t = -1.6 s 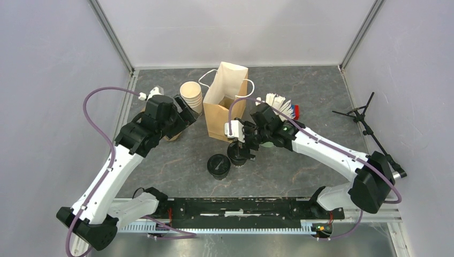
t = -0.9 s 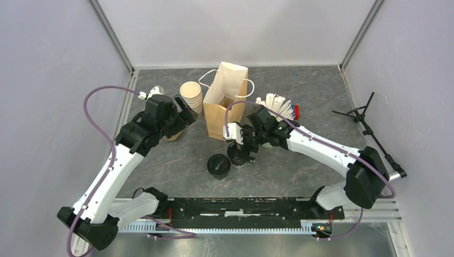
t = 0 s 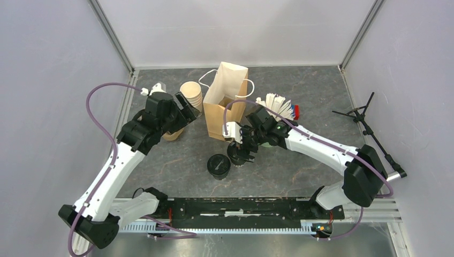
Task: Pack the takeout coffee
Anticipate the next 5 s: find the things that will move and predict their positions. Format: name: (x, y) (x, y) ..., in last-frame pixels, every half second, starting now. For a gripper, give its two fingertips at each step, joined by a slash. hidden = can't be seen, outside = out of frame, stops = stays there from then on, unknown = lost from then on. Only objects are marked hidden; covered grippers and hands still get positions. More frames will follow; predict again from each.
black lidded coffee cup with white lettering: (237, 153) (240, 149) (243, 144) (245, 140) (243, 120) (247, 108) (262, 118) (265, 148) (271, 155) (271, 160) (270, 161)
brown paper bag with white handles: (226, 102) (227, 103) (227, 103) (227, 103) (226, 103) (226, 103) (227, 103) (227, 102) (226, 102) (226, 107) (228, 113)
robot's left gripper: (184, 121)/(198, 112) (201, 113)/(210, 101) (212, 117)/(218, 104) (216, 112)/(220, 102) (214, 104)/(214, 104) (207, 109)/(211, 102) (214, 111)/(218, 102) (216, 109)/(218, 103) (211, 104)/(211, 104) (209, 110)/(209, 110) (208, 113)/(208, 113)
robot's right gripper: (238, 160)/(237, 141) (240, 156)/(241, 136) (244, 154)/(247, 132) (248, 152)/(251, 129) (243, 134)/(250, 108) (245, 121)/(257, 94) (254, 120)/(268, 93) (255, 125)/(268, 100) (253, 142)/(264, 121) (261, 148)/(278, 137) (263, 158)/(281, 151)

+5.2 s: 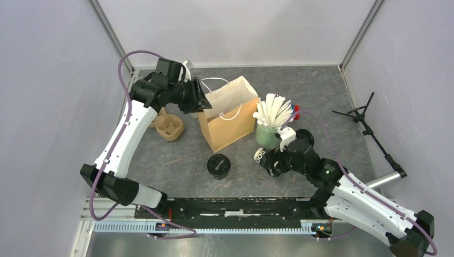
black lidded coffee cup with white lettering: (270, 160) (270, 159) (270, 160) (268, 162) (256, 152) (241, 146) (231, 142) (231, 142) (231, 141) (234, 133) (232, 127)
robot's left gripper: (203, 110)/(211, 107) (188, 106)/(208, 102) (169, 103)/(190, 99) (174, 102)/(191, 102) (190, 110)/(202, 127) (212, 122)/(215, 150) (229, 130)/(225, 156) (232, 130)/(226, 153) (232, 129)/(229, 152) (230, 119)/(233, 143) (223, 114)/(229, 139)
robot's right gripper: (263, 165)/(280, 156) (266, 165)/(282, 153) (265, 167)/(280, 155) (265, 171)/(278, 159) (256, 162)/(267, 149) (239, 151)/(246, 137) (231, 148)/(239, 136) (230, 149)/(237, 137) (232, 143)/(241, 129) (245, 127)/(256, 109) (248, 141)/(257, 115)

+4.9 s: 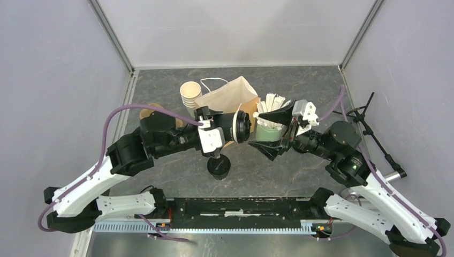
black lidded coffee cup with white lettering: (232, 126) (232, 129) (233, 132) (233, 133) (233, 133) (233, 133) (232, 133) (231, 133) (236, 116) (243, 93) (247, 78)
robot's left gripper: (224, 114)/(230, 139) (225, 116)/(230, 141) (226, 119)/(229, 144) (226, 120)/(230, 144) (227, 121)/(230, 145) (226, 121)/(229, 145) (225, 122)/(228, 145) (224, 121)/(227, 145) (222, 118)/(228, 145) (198, 101)/(219, 118) (176, 102)/(199, 101)
robot's right gripper: (248, 140)/(258, 115) (244, 143)/(251, 115) (244, 146)/(249, 118) (244, 147)/(248, 119) (243, 147)/(248, 119) (243, 146)/(247, 118) (241, 147)/(246, 118) (241, 147)/(245, 120) (241, 143)/(246, 119) (246, 109)/(261, 90) (248, 93)/(265, 76)

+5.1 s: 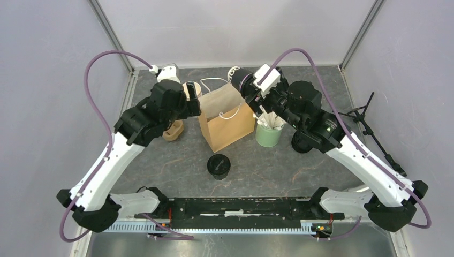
black lidded coffee cup with white lettering: (245, 82) (242, 91) (236, 94) (228, 105) (223, 121) hidden hidden hidden hidden hidden hidden
brown paper bag with white handles: (227, 114) (227, 115) (226, 117) (222, 117) (224, 122) (225, 126) (225, 130) (224, 136) (226, 134) (224, 125) (224, 124)
robot's left gripper: (177, 106)/(198, 103) (190, 114)/(206, 111) (198, 107)/(198, 107) (200, 105)/(200, 105) (195, 106)/(205, 110) (189, 121)/(202, 125) (190, 134)/(201, 137) (194, 135)/(194, 135) (194, 129)/(194, 129) (196, 119)/(196, 119) (187, 120)/(196, 124)
robot's right gripper: (247, 95)/(263, 78) (245, 105)/(258, 86) (242, 101)/(252, 80) (238, 115)/(243, 93) (230, 132)/(232, 110) (227, 145)/(227, 123) (226, 143)/(226, 121) (227, 150)/(227, 130) (221, 139)/(221, 119) (223, 126)/(224, 107) (222, 134)/(222, 114)

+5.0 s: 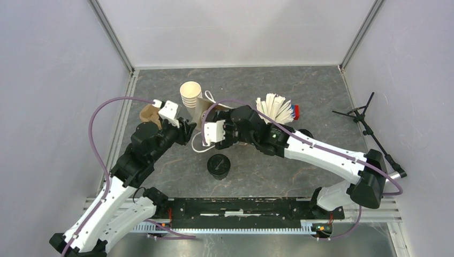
robot's left gripper: (189, 120)/(195, 122) (181, 125)/(195, 130) (185, 129)/(199, 133) (196, 132)/(196, 132) (194, 134)/(201, 136) (194, 130)/(201, 132) (200, 132)/(200, 132) stops
robot's right gripper: (222, 132)/(222, 113) (224, 144)/(224, 124) (230, 146)/(230, 126) (233, 146)/(233, 126) (230, 141)/(230, 121) (230, 141)/(230, 121) (225, 140)/(226, 120) (222, 137)/(222, 119) (224, 137)/(225, 119) (220, 132)/(224, 114) (220, 134)/(223, 117)

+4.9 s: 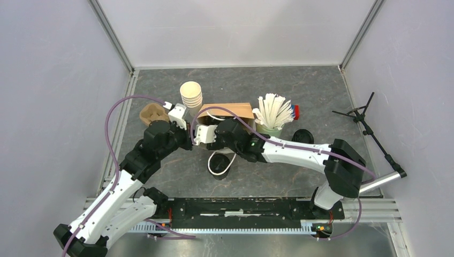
robot's right gripper: (220, 134)/(223, 117) (224, 135)/(228, 117) (217, 137)/(220, 120) (221, 135)/(225, 117) (227, 130)/(232, 111) (218, 132)/(220, 113) (213, 129)/(218, 112) (215, 129)/(220, 113) (221, 129)/(227, 113) (225, 133)/(226, 115) (219, 127)/(219, 109)

